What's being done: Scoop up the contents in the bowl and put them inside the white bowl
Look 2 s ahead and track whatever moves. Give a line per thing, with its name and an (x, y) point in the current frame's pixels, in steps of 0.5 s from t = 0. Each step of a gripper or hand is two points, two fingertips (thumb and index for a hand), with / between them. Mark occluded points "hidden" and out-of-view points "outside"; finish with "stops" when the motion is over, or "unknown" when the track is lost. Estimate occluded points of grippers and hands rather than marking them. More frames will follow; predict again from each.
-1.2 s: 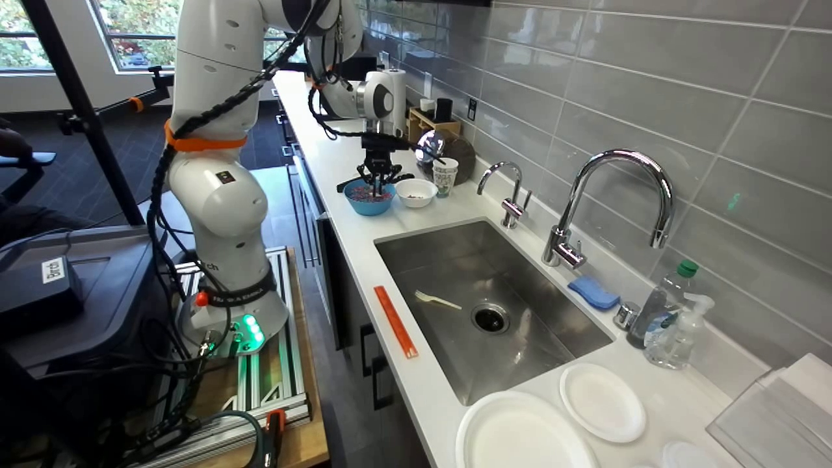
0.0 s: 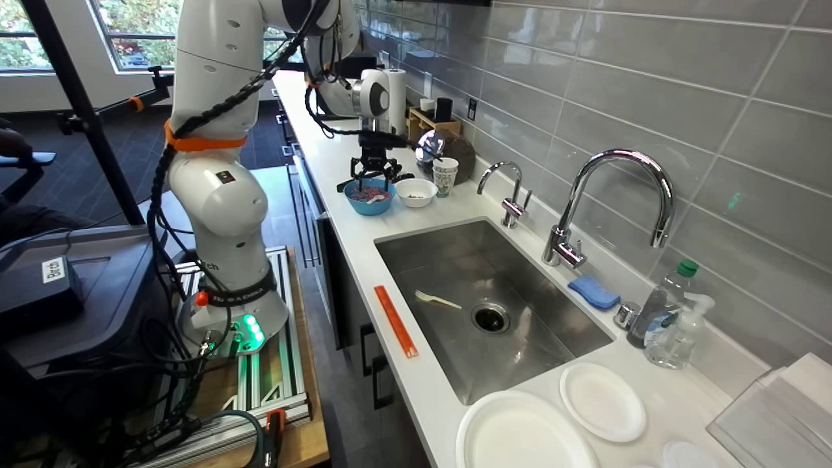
human hand: outside outside (18, 175)/(38, 179) (54, 220)/(79, 223) (60, 230)/(82, 230)
gripper: (386, 190)/(362, 191) (385, 182)/(358, 181) (378, 169)/(351, 165) (373, 159)/(349, 153) (373, 154)/(350, 147)

